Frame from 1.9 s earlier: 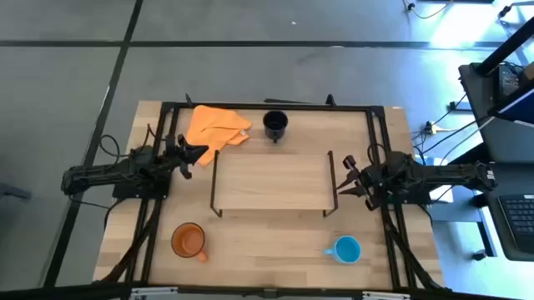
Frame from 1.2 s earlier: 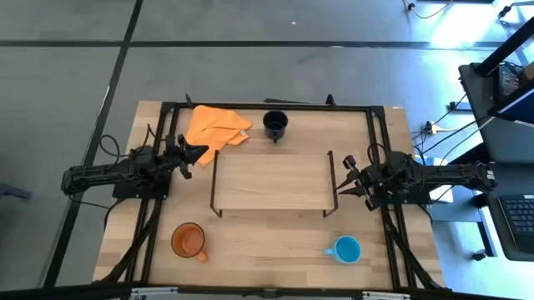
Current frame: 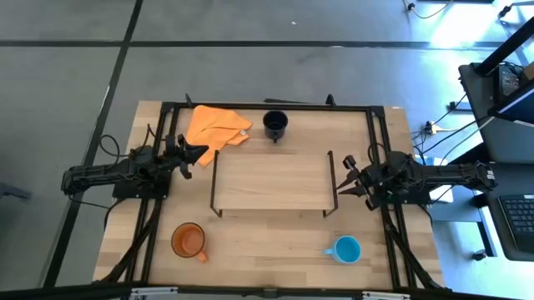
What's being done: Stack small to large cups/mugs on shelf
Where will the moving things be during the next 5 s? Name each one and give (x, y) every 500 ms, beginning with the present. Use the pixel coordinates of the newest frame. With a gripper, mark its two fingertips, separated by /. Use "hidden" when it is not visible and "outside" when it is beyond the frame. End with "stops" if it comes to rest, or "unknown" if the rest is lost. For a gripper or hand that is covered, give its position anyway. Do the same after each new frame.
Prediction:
robot's right gripper: (339, 193)/(337, 189) (389, 179)/(384, 176) (395, 165)/(390, 161) (434, 139)/(426, 135) (398, 168)/(397, 165) (391, 181)/(386, 179) (359, 223)/(355, 219) (376, 209)/(377, 206) (364, 228)/(367, 219) (357, 232)/(362, 223) (355, 232)/(360, 224)

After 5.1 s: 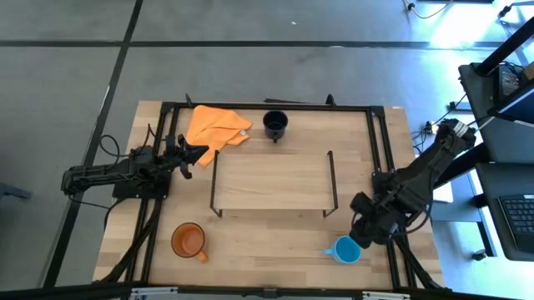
robot's left gripper: (209, 148)/(209, 148) (201, 167)/(201, 167) (207, 184)/(207, 184) (206, 188)/(206, 188) (197, 185)/(197, 185) (193, 159)/(193, 159) (192, 150)/(192, 150) (208, 162)/(208, 162) (206, 172)/(206, 172) (205, 175)/(205, 175) (207, 170)/(207, 170)
robot's right gripper: (354, 231)/(359, 223) (350, 227)/(356, 219) (351, 219)/(357, 211) (354, 232)/(359, 223) (353, 237)/(358, 228) (351, 236)/(356, 227) (351, 225)/(357, 217) (356, 233)/(362, 224) (351, 242)/(356, 232) stops

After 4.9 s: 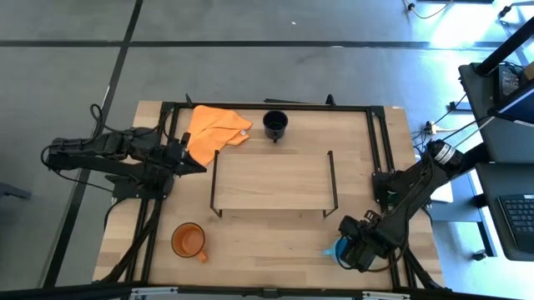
blue mug: (344, 250) (341, 253) (339, 253) (333, 243) (316, 209) (305, 189) (304, 190) (301, 186) stops
robot's left gripper: (207, 171)/(207, 171) (209, 162)/(209, 162) (209, 158)/(209, 158) (207, 162)/(207, 162) (205, 173)/(205, 173) (209, 176)/(209, 176) (211, 178)/(211, 178) (217, 182)/(217, 182) (218, 182)/(218, 182) (224, 179)/(224, 179) (226, 174)/(226, 174)
robot's right gripper: (352, 244)/(357, 236) (349, 239)/(349, 238) (336, 237)/(335, 237) (333, 222)/(333, 222) (310, 184)/(309, 183) (302, 170)/(302, 169) (302, 177)/(302, 176) (301, 178)/(299, 174) (292, 171)/(290, 165) (299, 147)/(299, 146) (322, 158)/(322, 157)

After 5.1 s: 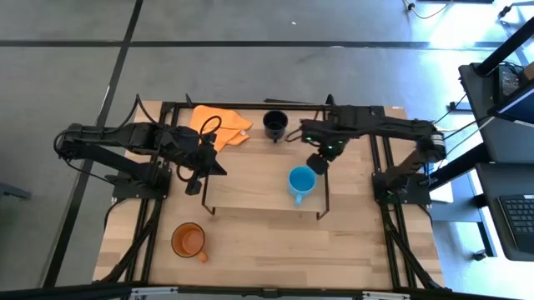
robot's left gripper: (226, 174)/(226, 174) (234, 164)/(234, 164) (261, 169)/(261, 169) (272, 176)/(272, 176) (270, 175)/(270, 175) (236, 131)/(236, 131) (211, 152)/(211, 152) (200, 126)/(200, 126) (201, 115)/(201, 115) stops
robot's right gripper: (326, 157)/(326, 157) (327, 176)/(327, 176) (318, 187)/(318, 187) (316, 181)/(316, 181) (326, 171)/(326, 170) (325, 140)/(331, 134) (308, 120)/(315, 117) (289, 117)/(295, 115) (286, 117)/(293, 114) (280, 121)/(287, 119) (281, 124)/(286, 122)

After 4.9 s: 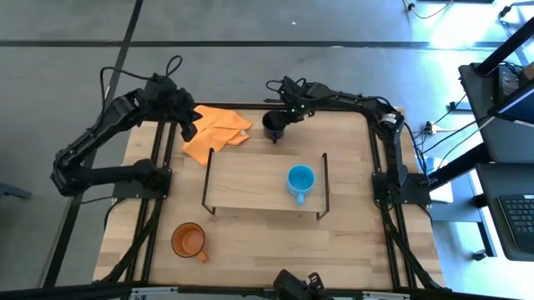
black mug: (275, 126) (272, 118) (267, 104) (256, 139) (259, 161) (261, 180) (261, 182) stops
robot's left gripper: (202, 117)/(202, 117) (202, 115)/(202, 115) (202, 114)/(202, 114) (204, 116)/(204, 116) (216, 125)/(216, 125) (222, 133)/(222, 133) (223, 134)/(223, 134) (223, 137)/(223, 137) (232, 158)/(232, 158) (242, 173)/(242, 173) (244, 179)/(244, 179)
robot's right gripper: (281, 124)/(287, 122) (280, 114)/(281, 113) (280, 96)/(281, 96) (266, 135)/(267, 135) (269, 164)/(271, 164) (275, 174)/(277, 174) (275, 178)/(279, 178) (276, 166)/(281, 165) (281, 172)/(282, 172) (285, 206)/(285, 206) (275, 209)/(275, 209)

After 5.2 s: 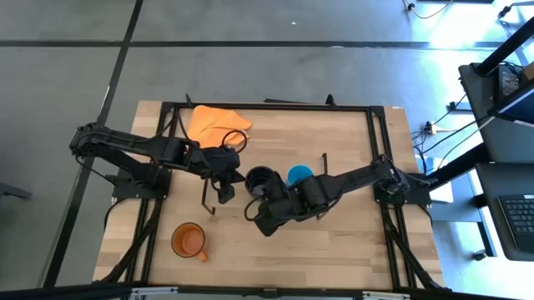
robot's left gripper: (244, 179)/(244, 179) (245, 176)/(245, 176) (249, 168)/(249, 168) (242, 167)/(242, 167) (215, 191)/(215, 191) (197, 219)/(197, 219) (190, 209)/(190, 209) (177, 216)/(177, 222) (181, 216)/(183, 225) (183, 217)/(185, 225) (185, 220)/(187, 227)
robot's right gripper: (273, 207)/(273, 207) (268, 201)/(268, 201) (266, 198)/(266, 198) (269, 199)/(269, 199) (274, 193)/(275, 192) (263, 199)/(271, 188) (261, 196)/(269, 185) (263, 194)/(271, 183) (266, 192)/(274, 181) stops

